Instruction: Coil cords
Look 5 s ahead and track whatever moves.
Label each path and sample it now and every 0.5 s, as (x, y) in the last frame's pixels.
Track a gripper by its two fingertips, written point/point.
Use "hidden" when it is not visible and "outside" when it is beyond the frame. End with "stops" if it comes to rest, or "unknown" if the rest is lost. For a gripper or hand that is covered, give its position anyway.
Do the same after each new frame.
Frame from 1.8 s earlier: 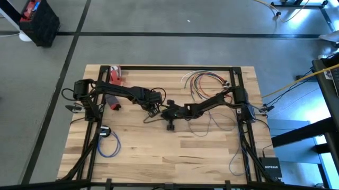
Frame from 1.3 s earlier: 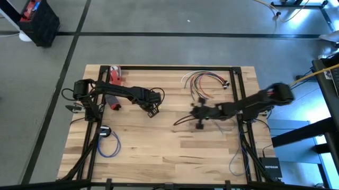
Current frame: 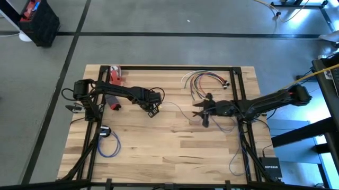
robot's right gripper: (193, 112)/(194, 106) (179, 108)/(180, 102) (167, 107)/(168, 102) (167, 104)/(167, 101) (176, 104)/(176, 104) (209, 99)/(209, 99) (207, 99)/(208, 98) (197, 104)/(199, 98) (179, 109)/(181, 104) (170, 105)/(171, 101) (172, 105)/(172, 105)

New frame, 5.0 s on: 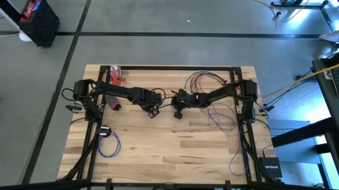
robot's left gripper: (149, 106)/(149, 106) (149, 106)/(149, 106) (149, 106)/(149, 106) (149, 106)/(149, 106) (149, 106)/(149, 106) (149, 106)/(149, 106) (149, 106)/(149, 106) (153, 102)/(153, 102) (163, 101)/(163, 101) (158, 107)/(158, 107) (146, 104)/(146, 104)
robot's right gripper: (172, 105)/(172, 105) (188, 107)/(188, 107) (203, 102)/(203, 102) (209, 96)/(209, 96) (215, 91)/(215, 91) (219, 88)/(219, 88) (215, 92)/(216, 90) (213, 94)/(215, 90) (211, 95)/(213, 91) (210, 93)/(211, 92) (210, 95)/(210, 95)

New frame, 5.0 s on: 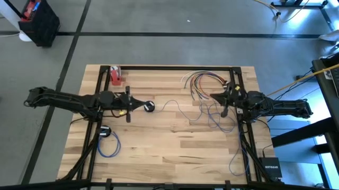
robot's left gripper: (146, 104)/(146, 104) (146, 102)/(146, 102) (143, 103)/(143, 103) (136, 104)/(136, 104) (131, 105)/(131, 105) stops
robot's right gripper: (210, 95)/(210, 95) (207, 102)/(207, 102) stops

